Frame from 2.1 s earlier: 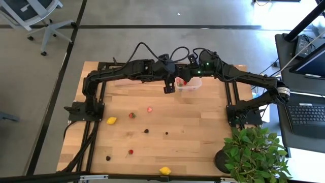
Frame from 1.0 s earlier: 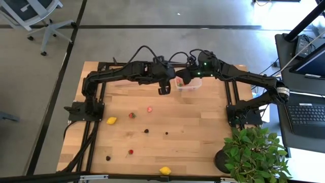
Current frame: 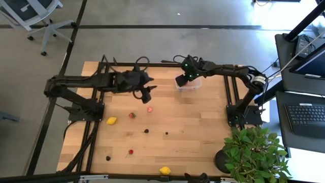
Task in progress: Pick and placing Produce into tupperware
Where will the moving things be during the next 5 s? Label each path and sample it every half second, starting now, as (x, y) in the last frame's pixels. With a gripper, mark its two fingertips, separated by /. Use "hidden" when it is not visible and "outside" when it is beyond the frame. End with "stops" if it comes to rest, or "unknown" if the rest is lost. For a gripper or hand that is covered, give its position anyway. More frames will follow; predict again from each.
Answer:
pink strawberry: (150, 109) (150, 109) (150, 109) (150, 109) hidden hidden hidden hidden hidden (157, 94) (158, 85)
robot's left gripper: (154, 80)/(157, 86) (155, 85)/(157, 91) (155, 88)/(157, 94) (149, 93)/(152, 97) (150, 100)/(154, 105) (149, 104)/(154, 109) (147, 108)/(153, 113) (148, 108)/(151, 111) (150, 108)/(152, 109) (158, 91)/(159, 93) (159, 83)/(160, 86)
robot's right gripper: (180, 80)/(183, 79) (180, 80)/(184, 78) (182, 88)/(185, 84) (183, 99)/(185, 94) (184, 100)/(186, 95) (182, 99)/(185, 94) (182, 99)/(184, 94) (182, 99)/(184, 94) (182, 99)/(184, 94) (173, 95)/(176, 93) (166, 85)/(166, 82)

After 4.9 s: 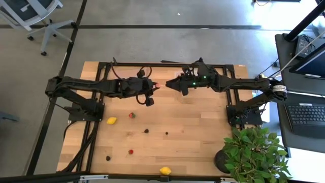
pink strawberry: (157, 85) (160, 84) (162, 83) (164, 84) (165, 84) (165, 83) (165, 83) (171, 80) (177, 77) hidden hidden
robot's left gripper: (159, 84)/(160, 87) (161, 82)/(162, 85) (162, 81)/(163, 84) (166, 83)/(167, 86) (167, 81)/(167, 84) (166, 81)/(167, 84) (166, 81)/(167, 84) (166, 81)/(168, 88) (161, 83)/(165, 92) stops
robot's right gripper: (166, 85)/(166, 83) (165, 85)/(166, 83) (165, 86)/(166, 82) (165, 83)/(165, 80) (165, 83)/(166, 80) (165, 85)/(165, 82) (165, 84)/(165, 83) (165, 83)/(165, 82) (176, 77)/(178, 76) (187, 78)/(188, 78) (185, 81)/(189, 79)

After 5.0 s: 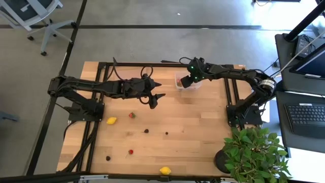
robot's left gripper: (162, 85)/(165, 94) (161, 85)/(165, 94) (163, 85)/(166, 94) (158, 89)/(159, 99) (154, 96)/(154, 107) (152, 100)/(152, 111) stops
robot's right gripper: (185, 81)/(189, 79) (180, 79)/(185, 75) (176, 101)/(177, 93) (173, 112)/(174, 104) (173, 126)/(174, 118) (164, 137)/(166, 129) (164, 138)/(166, 130) (166, 137)/(167, 132) (166, 136)/(167, 133) (165, 133)/(166, 131) (173, 97)/(175, 96)

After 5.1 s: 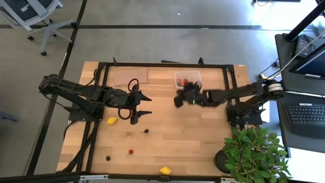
robot's left gripper: (152, 101)/(152, 112) (152, 100)/(152, 111) (152, 100)/(152, 111) (152, 100)/(152, 111) (152, 100)/(152, 111) (145, 103)/(146, 113) (145, 112)/(146, 121) (148, 128)/(149, 136) (147, 128)/(148, 134) (146, 128)/(147, 131) (152, 117)/(152, 120)
robot's right gripper: (177, 91)/(178, 91) (186, 83)/(187, 83) (190, 79)/(191, 79) (189, 79)/(192, 78) (187, 79)/(192, 77) (173, 95)/(174, 91) (172, 99)/(174, 94) (173, 100)/(174, 94) (173, 100)/(174, 95) (173, 100)/(175, 95) (173, 100)/(175, 98)

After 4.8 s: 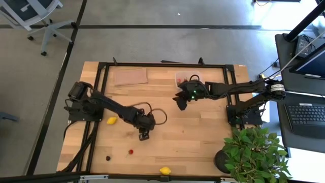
robot's left gripper: (147, 126)/(148, 128) (159, 100)/(160, 104) (165, 92)/(166, 96) (166, 92)/(167, 96) (168, 91)/(169, 94) (169, 89)/(169, 93) stops
robot's right gripper: (173, 99)/(175, 96) (171, 102)/(173, 101) (167, 97)/(168, 95) (166, 94)/(168, 91) (165, 91)/(167, 89) (165, 91)/(166, 90) stops

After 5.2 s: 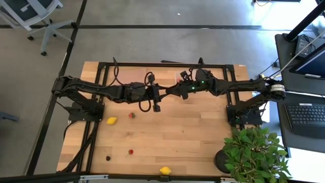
blackberry: (168, 91) (168, 91) (167, 100) (168, 123) (168, 137) (168, 137) (168, 137) (168, 137) hidden hidden hidden
robot's left gripper: (170, 87)/(170, 91) (169, 87)/(170, 92) (169, 90)/(170, 96) (166, 92)/(167, 97) (165, 92)/(166, 98) (154, 104)/(154, 114) (144, 112)/(145, 121) stops
robot's right gripper: (166, 93)/(166, 91) (166, 93)/(166, 92) (166, 91)/(167, 91) (173, 87)/(173, 87) (174, 88)/(174, 88) (171, 91)/(171, 89) (170, 113)/(168, 104) (173, 131)/(173, 122) (166, 141)/(166, 132) stops

